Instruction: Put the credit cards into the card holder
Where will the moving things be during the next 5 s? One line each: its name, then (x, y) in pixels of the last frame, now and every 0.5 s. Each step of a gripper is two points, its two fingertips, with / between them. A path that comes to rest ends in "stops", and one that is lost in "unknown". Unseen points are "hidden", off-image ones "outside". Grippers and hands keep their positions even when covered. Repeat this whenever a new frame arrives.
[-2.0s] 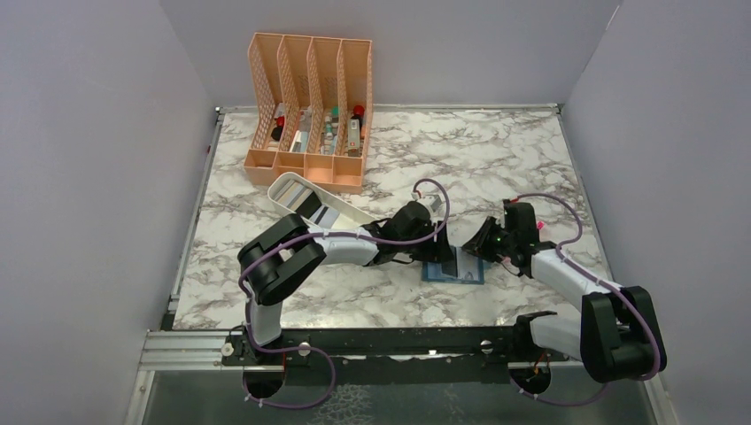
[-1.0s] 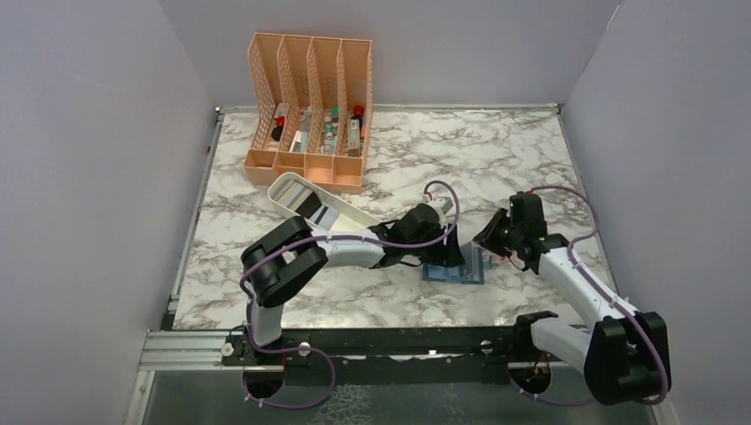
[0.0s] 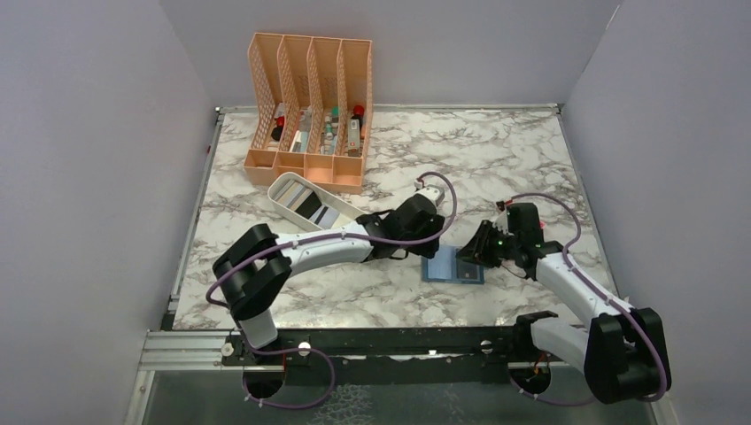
black credit card: (309, 205) (309, 205) hidden (309, 205) (308, 205) (305, 204) (303, 203) (303, 201) (324, 197) (375, 193) (398, 212)
robot's left gripper: (421, 240)/(437, 247) (358, 195)/(380, 204) (286, 193)/(308, 200) (292, 188)/(315, 199) (291, 191)/(312, 202) (294, 190)/(306, 197) (296, 188)/(302, 191) (306, 187)/(306, 187) (332, 172)/(332, 172) (370, 182)/(370, 182) (394, 200)/(394, 200)
robot's right gripper: (458, 254)/(463, 257) (460, 243)/(466, 245) (458, 241)/(464, 243) (457, 237)/(462, 238) (455, 236)/(461, 238) (457, 232)/(462, 233) (457, 232)/(462, 234) (457, 235)/(462, 237) (474, 232)/(480, 236) (480, 250)/(486, 254) (471, 265)/(475, 269)

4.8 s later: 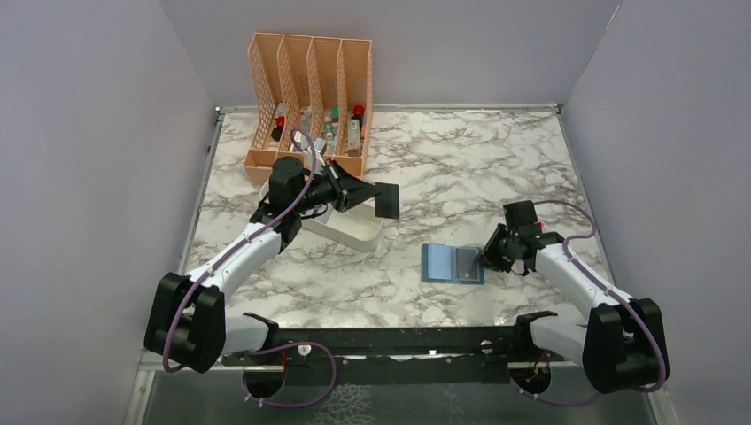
black credit card: (387, 201) (414, 228) (440, 244) (437, 260) (442, 259) stops
robot's left gripper: (380, 189)/(380, 189) (412, 218)/(412, 218) (439, 229)/(439, 229) (436, 250)/(436, 250) (445, 244)/(445, 244) (443, 245)/(443, 245) (441, 244)/(441, 244) (439, 243)/(439, 243) (440, 244)/(440, 244) (439, 249)/(439, 249) (440, 252)/(440, 252)

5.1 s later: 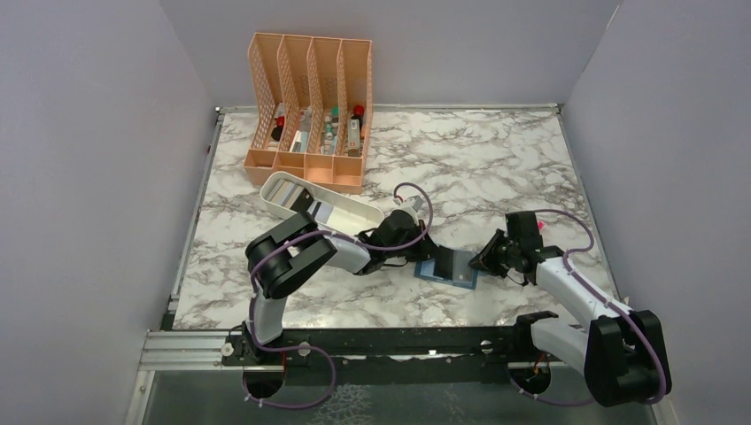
black credit card: (444, 263) (445, 264) (449, 266) (451, 267) (450, 269) (447, 269) (447, 270) (447, 271) (449, 272) (453, 273) (457, 275)
robot's left gripper: (441, 253)/(441, 253) (443, 254)/(444, 254) (447, 255)/(447, 255) (450, 256)/(450, 256) (448, 259)/(452, 259) (445, 261)/(451, 261) (448, 261)/(454, 260) (445, 260)/(456, 261) (440, 261)/(452, 263) (445, 269)/(457, 270) (450, 270)/(462, 272)

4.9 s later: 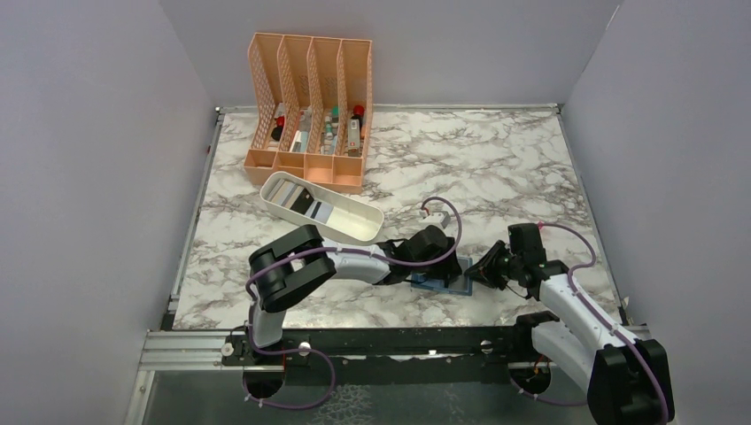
black credit card: (303, 202) (303, 202) (303, 202) (303, 202) hidden hidden (302, 202) (299, 201) (295, 200) (294, 198) (295, 189)
robot's left gripper: (449, 270)/(461, 271) (451, 271)/(463, 272) (451, 265)/(466, 268) (416, 229)/(432, 238) (333, 194)/(352, 201) (285, 195)/(308, 204) (285, 188)/(306, 200) (289, 189)/(301, 196) (289, 185)/(296, 189) (294, 185)/(294, 185) (302, 181)/(302, 181)
robot's right gripper: (468, 271)/(472, 275) (468, 271)/(471, 275) (471, 262)/(477, 268) (466, 255)/(472, 257) (464, 251)/(469, 254) (462, 250)/(468, 253) (464, 241)/(470, 244) stops

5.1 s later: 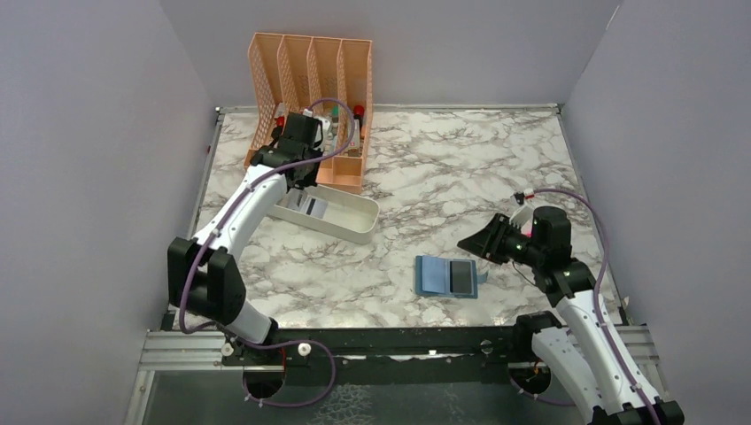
black credit card: (296, 187) (360, 190) (405, 214) (429, 231) (433, 241) (438, 250) (443, 256) (448, 262) (451, 268) (449, 275) (445, 279)
robot's left gripper: (307, 178)/(307, 178) (357, 177)/(357, 177) (399, 198)/(399, 198) (427, 216)/(427, 216) (428, 215)/(431, 214) (409, 228)/(418, 230) (419, 262)/(427, 265) (416, 268)/(418, 269) stops
robot's right gripper: (459, 243)/(465, 245) (450, 239)/(453, 240) (446, 220)/(447, 222) (446, 216)/(446, 217) (446, 223)/(446, 223) (453, 237)/(453, 237) (469, 244)/(469, 244) (467, 252)/(467, 252) (461, 254)/(461, 254) (460, 265)/(460, 265) (455, 267)/(455, 267)

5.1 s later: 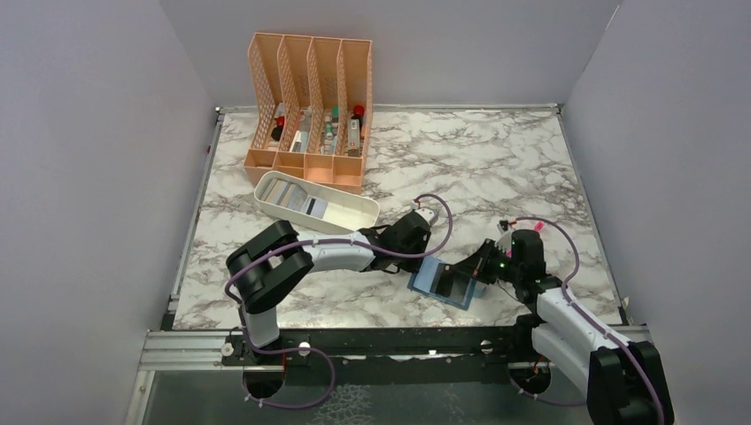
blue card holder: (442, 282) (442, 282) (441, 281) (443, 282) (446, 283) (448, 283) (451, 283) (456, 283) (462, 276) stops
black credit card: (458, 285) (458, 285) (457, 284) (458, 285) (462, 285) (464, 285) (466, 285) (471, 283) (473, 270) stops
robot's left gripper: (418, 263)/(421, 264) (417, 262)/(421, 264) (410, 255)/(419, 259) (409, 277)/(413, 279) (417, 283)/(421, 285) (414, 278)/(428, 285) (427, 281)/(438, 287) (429, 282)/(440, 288) (436, 290)/(436, 290) (438, 276)/(444, 279) (431, 280)/(448, 283)
robot's right gripper: (454, 267)/(454, 267) (453, 264)/(453, 264) (451, 264)/(456, 268) (454, 269)/(456, 270) (455, 268)/(460, 273) (454, 271)/(461, 277) (451, 271)/(457, 276) (449, 271)/(455, 277) (455, 262)/(461, 268) (473, 245)/(483, 252) (480, 241)/(498, 251)

